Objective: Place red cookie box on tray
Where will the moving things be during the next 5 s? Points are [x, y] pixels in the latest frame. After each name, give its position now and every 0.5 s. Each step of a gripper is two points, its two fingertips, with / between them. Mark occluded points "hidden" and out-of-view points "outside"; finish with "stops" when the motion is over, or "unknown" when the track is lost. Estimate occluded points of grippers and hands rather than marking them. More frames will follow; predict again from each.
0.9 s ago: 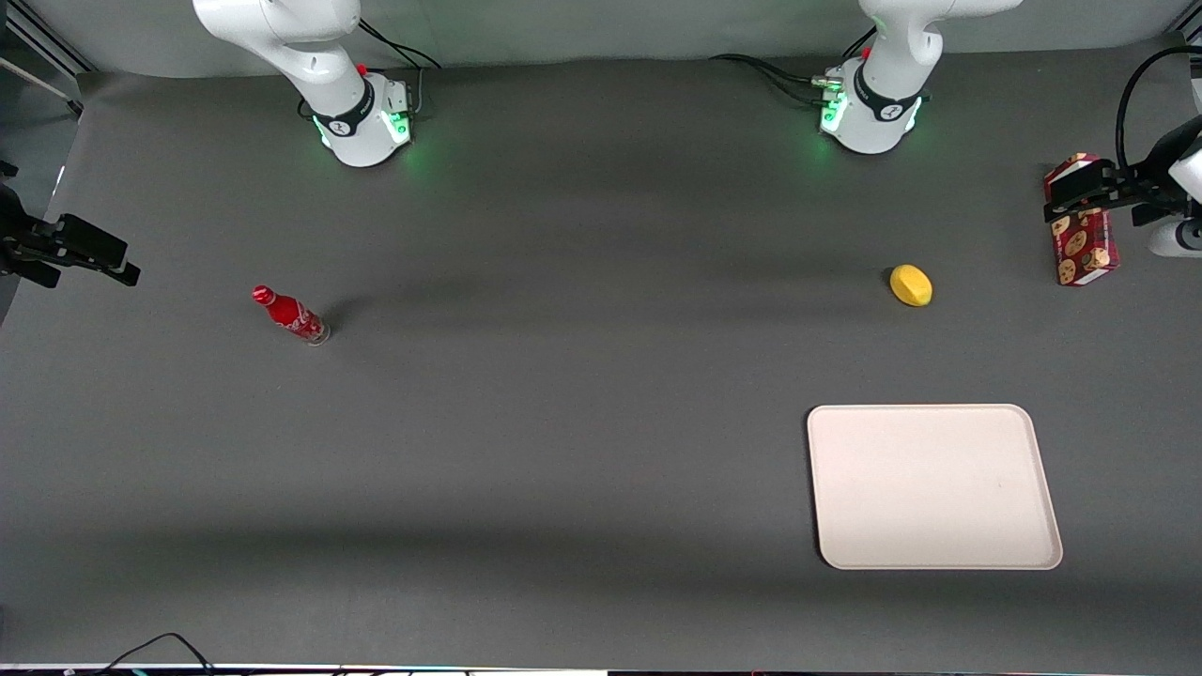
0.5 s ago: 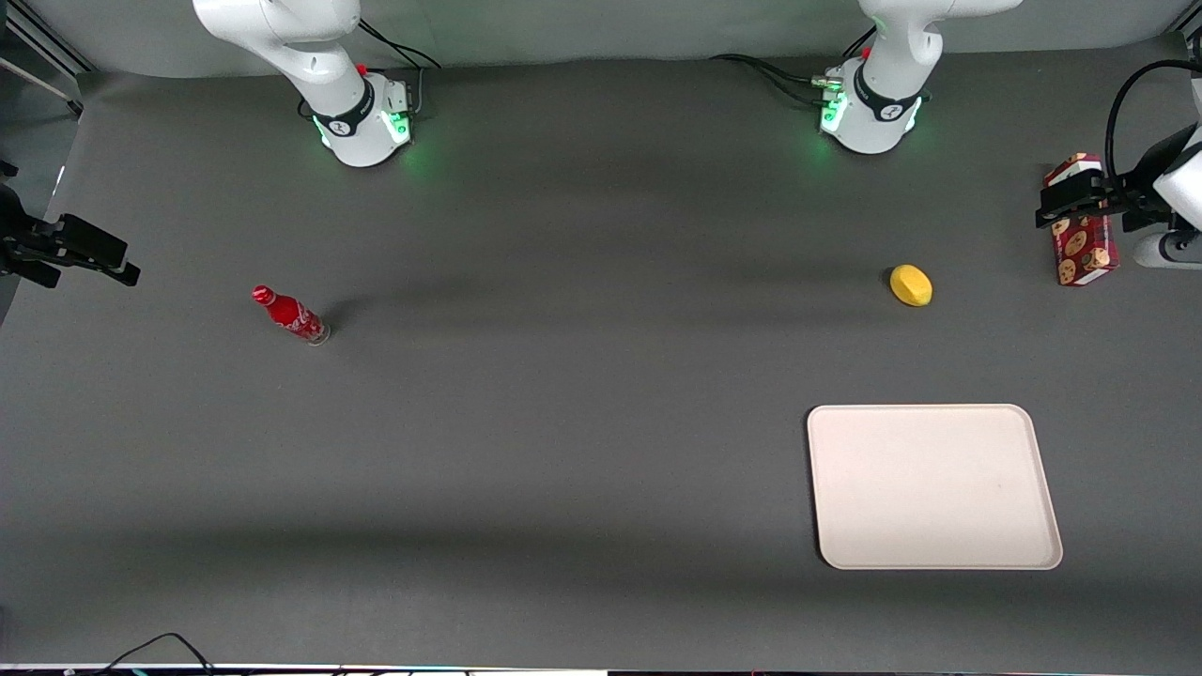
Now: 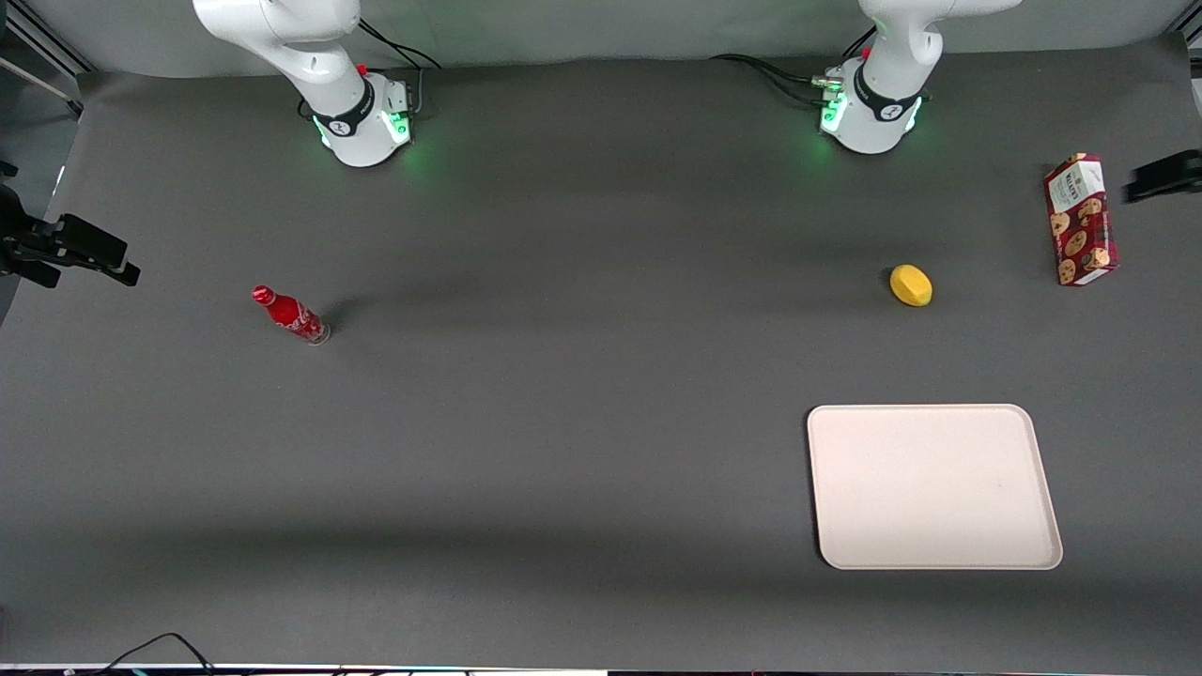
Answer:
red cookie box: [1080, 220] [1080, 220] [1080, 220] [1080, 220] hidden hidden hidden hidden [1071, 481] [1048, 492] [1048, 492]
right gripper: [1125, 195]/[1134, 175] [1169, 200]/[1180, 182] [1103, 203]/[1110, 190] [1073, 207]/[1077, 196] outside outside outside outside [1052, 468]/[1052, 458] [1033, 477]/[1033, 466] [1037, 454]/[1035, 443]

